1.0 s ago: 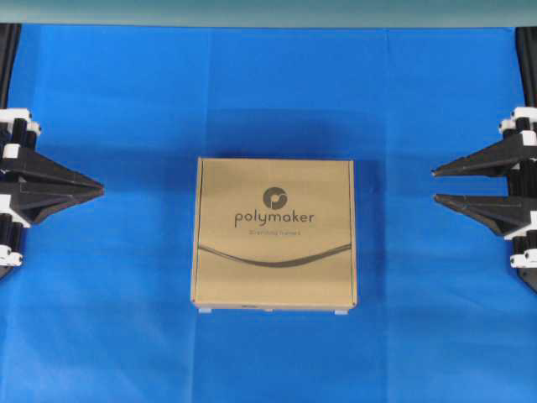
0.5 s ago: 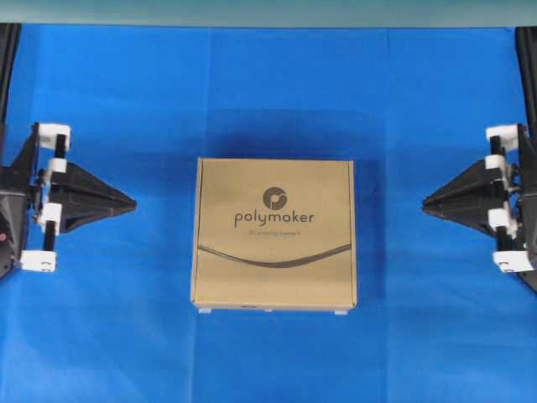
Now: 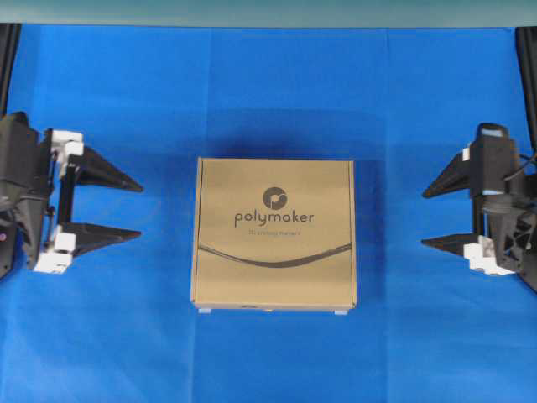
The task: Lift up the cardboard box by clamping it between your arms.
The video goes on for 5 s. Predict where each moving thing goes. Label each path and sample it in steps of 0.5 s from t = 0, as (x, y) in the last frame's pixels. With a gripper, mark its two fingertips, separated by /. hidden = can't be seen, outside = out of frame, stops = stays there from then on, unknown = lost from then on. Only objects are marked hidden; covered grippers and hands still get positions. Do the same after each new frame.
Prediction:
brown Polymaker cardboard box: (274, 233) (274, 233) (274, 233) (275, 233) (276, 233) (277, 232) (278, 230) (278, 221) (281, 212) (284, 203) (287, 195)
left gripper: (143, 189)/(141, 234) (159, 202)/(159, 247) (177, 211)/(177, 255) (192, 214)/(191, 256) (198, 213)/(196, 257) (199, 212)/(196, 256) (198, 208)/(194, 253) (193, 197)/(189, 245) (189, 185)/(184, 236) (185, 173)/(179, 227) (181, 162)/(174, 220)
right gripper: (422, 195)/(421, 242) (405, 204)/(404, 245) (387, 212)/(386, 249) (367, 215)/(367, 251) (357, 215)/(359, 252) (357, 215)/(359, 252) (358, 212)/(361, 251) (365, 201)/(368, 243) (376, 190)/(379, 235) (386, 180)/(390, 229) (396, 170)/(400, 222)

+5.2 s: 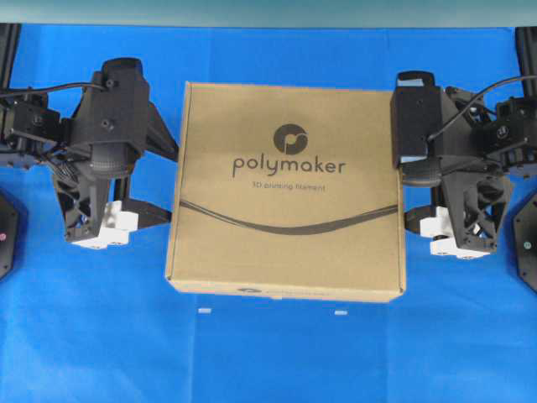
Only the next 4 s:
brown Polymaker cardboard box: (288, 191) (284, 194) (284, 203) (284, 212) (284, 219) (280, 225) stops
left gripper: (180, 158)/(172, 217) (178, 161)/(171, 219) (185, 172)/(179, 227) (192, 183)/(187, 234) (198, 193)/(193, 241) (199, 201)/(194, 246) (202, 207)/(196, 249) (199, 208)/(195, 249) (179, 200)/(180, 243)
right gripper: (400, 166)/(404, 220) (394, 168)/(398, 222) (387, 179)/(389, 230) (380, 191)/(381, 238) (374, 201)/(374, 245) (365, 209)/(366, 250) (360, 213)/(361, 252) (360, 210)/(361, 248) (374, 204)/(374, 242)

